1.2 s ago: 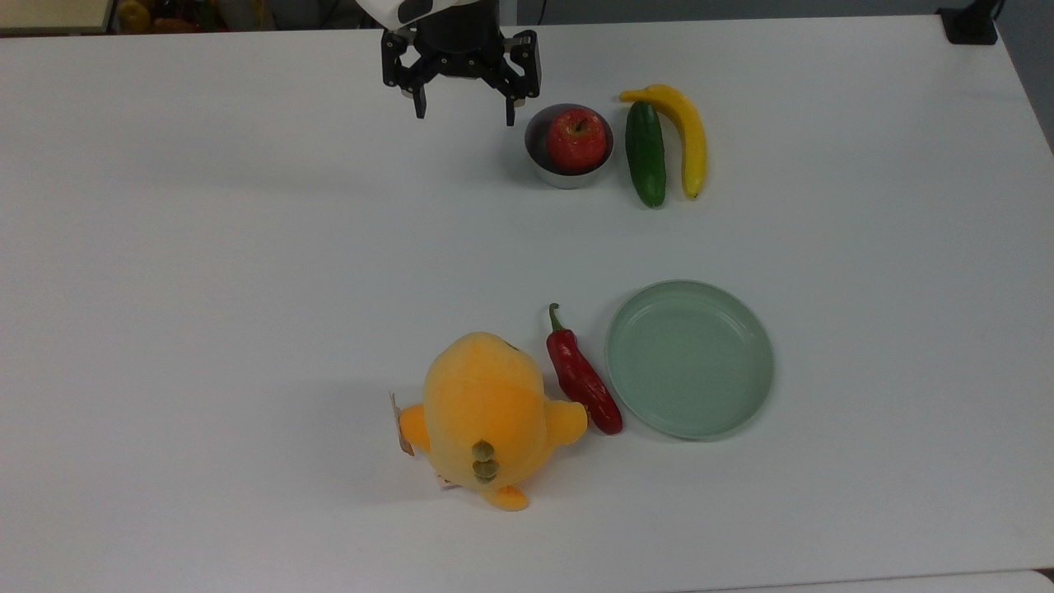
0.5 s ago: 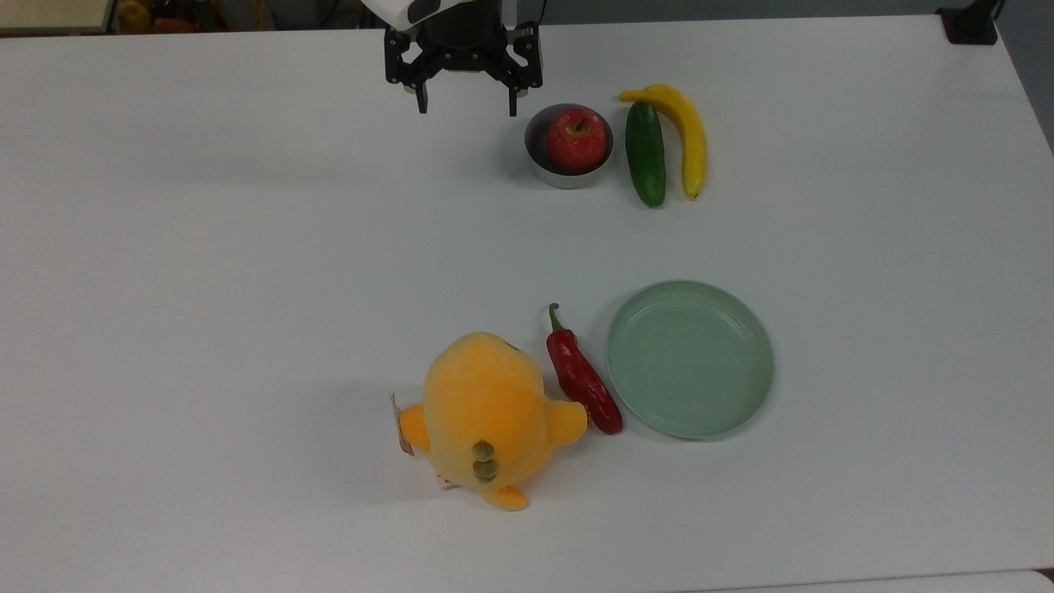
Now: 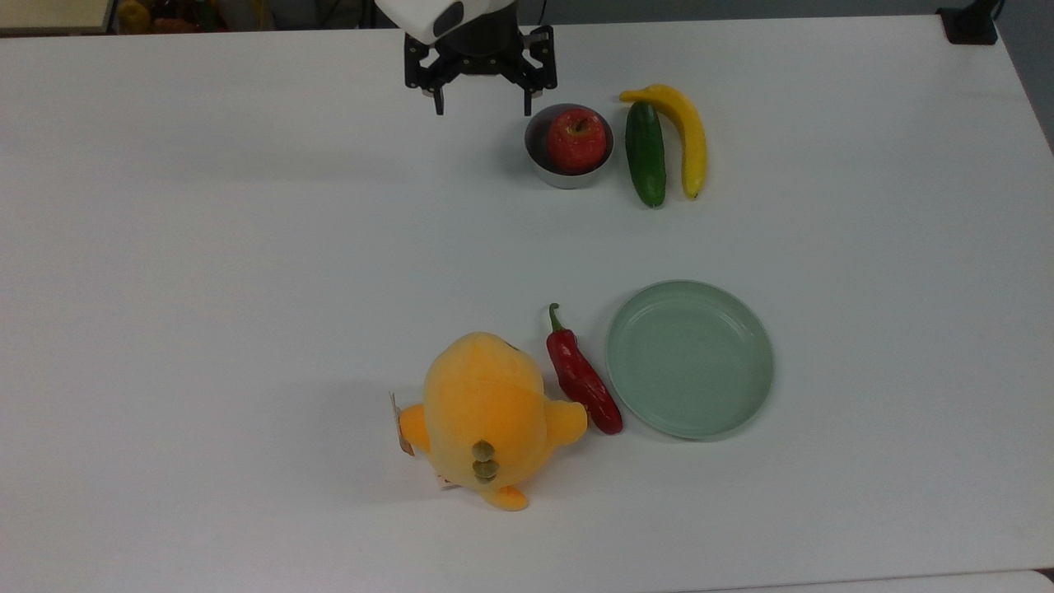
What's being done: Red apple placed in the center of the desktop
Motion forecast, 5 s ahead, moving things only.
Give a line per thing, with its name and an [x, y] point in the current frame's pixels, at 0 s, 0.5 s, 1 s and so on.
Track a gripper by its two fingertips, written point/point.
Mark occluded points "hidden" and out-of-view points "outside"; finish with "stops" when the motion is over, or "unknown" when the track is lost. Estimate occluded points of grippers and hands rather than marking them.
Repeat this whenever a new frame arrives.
red apple: [576, 140] [576, 140] [576, 140] [577, 140] [581, 142] [576, 140] [527, 148] [494, 201] [481, 224] [477, 245] [472, 253]
gripper: [446, 109]/[525, 109] [506, 109]/[578, 102] [539, 120]/[605, 108] [552, 144]/[615, 131] [563, 147]/[608, 137] [561, 139]/[608, 130] [503, 147]/[556, 142] [466, 202]/[518, 202] [460, 223]/[511, 223] [445, 229]/[503, 231] [434, 227]/[506, 229]

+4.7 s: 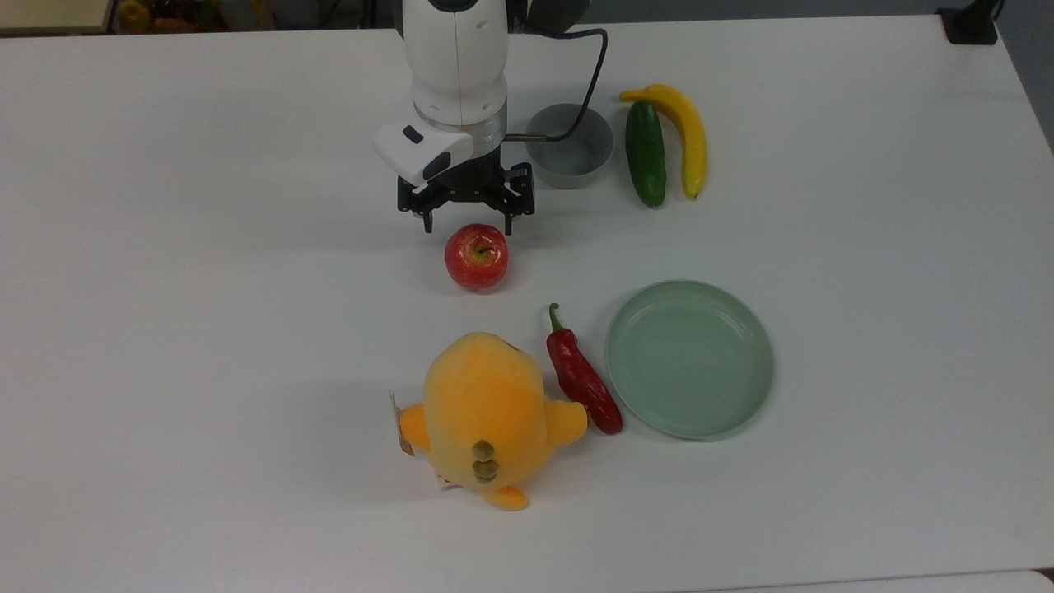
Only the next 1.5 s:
gripper: [434, 227]/[507, 228] [433, 222]/[506, 223] [415, 113]/[498, 119] [429, 107]/[514, 115]

